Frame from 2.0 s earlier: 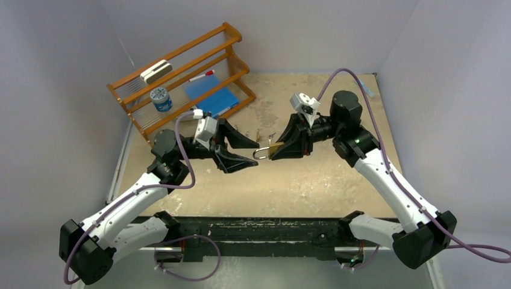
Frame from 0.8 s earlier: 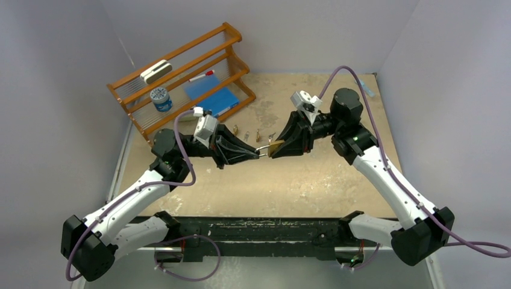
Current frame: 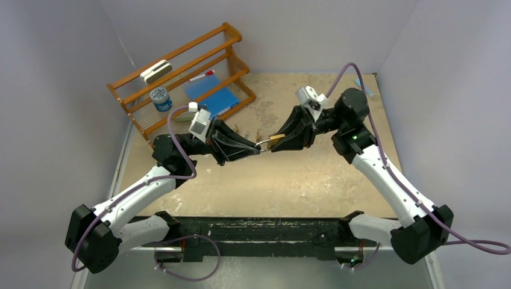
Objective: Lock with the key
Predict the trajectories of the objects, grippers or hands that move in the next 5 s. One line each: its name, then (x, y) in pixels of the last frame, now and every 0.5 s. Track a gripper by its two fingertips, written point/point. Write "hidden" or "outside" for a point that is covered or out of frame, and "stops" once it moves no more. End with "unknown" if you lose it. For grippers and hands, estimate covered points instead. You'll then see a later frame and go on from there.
large brass padlock: (271, 144) (271, 144) (272, 144) (274, 144) (271, 134) (266, 128) (265, 131) (265, 136) (266, 143) stops
robot's left gripper: (260, 149)/(260, 150) (262, 149)/(262, 150) (265, 149)/(265, 150) (268, 151)/(268, 152) (264, 134)/(265, 136) (259, 124)/(260, 125) (260, 126)/(261, 127) (262, 131)/(262, 132) (261, 137)/(262, 138) stops
robot's right gripper: (269, 147)/(268, 143) (268, 149)/(266, 145) (267, 150)/(265, 145) (268, 151)/(265, 147) (265, 141)/(264, 136) (259, 136)/(260, 132) (259, 139)/(259, 135) (256, 150)/(257, 134) (271, 143)/(275, 122) (272, 150)/(275, 134) (271, 150)/(271, 140)

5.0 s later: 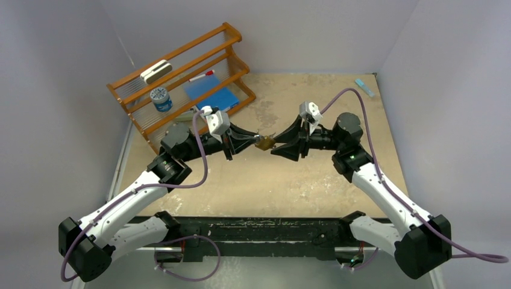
large brass padlock: (264, 142) (264, 142) (262, 142) (257, 117) (265, 125) hidden hidden hidden hidden hidden hidden
small silver key: (274, 148) (273, 148) (271, 152) (286, 138) (303, 132) hidden hidden hidden hidden hidden hidden
robot's left gripper: (259, 135)/(259, 137) (259, 135)/(259, 136) (256, 134)/(257, 135) (252, 111)/(253, 112) (260, 119)/(261, 119) (283, 118)/(284, 118) (280, 125)/(282, 125) (280, 128)/(281, 128) (283, 129)/(284, 129) (282, 127)/(288, 128) (276, 122)/(290, 124)
robot's right gripper: (271, 150)/(271, 140) (271, 147)/(271, 147) (272, 153)/(272, 153) (286, 143)/(286, 143) (303, 136)/(303, 136) (297, 138)/(297, 138) (299, 139)/(299, 139) (293, 140)/(294, 140) (294, 139)/(295, 139) (296, 138)/(296, 138) (290, 134)/(299, 138)

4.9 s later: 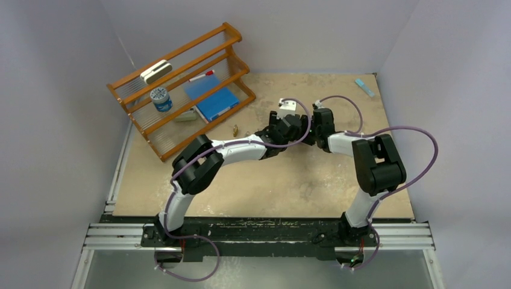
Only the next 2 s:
robot's left gripper: (278, 124)/(291, 126) (248, 106)/(263, 106) (211, 104)/(231, 100) (190, 109)/(211, 102) (193, 113)/(213, 106)
robot's right gripper: (290, 135)/(298, 138) (300, 129)/(313, 134) (310, 123)/(328, 131) (311, 122)/(330, 129) (311, 119)/(330, 127)

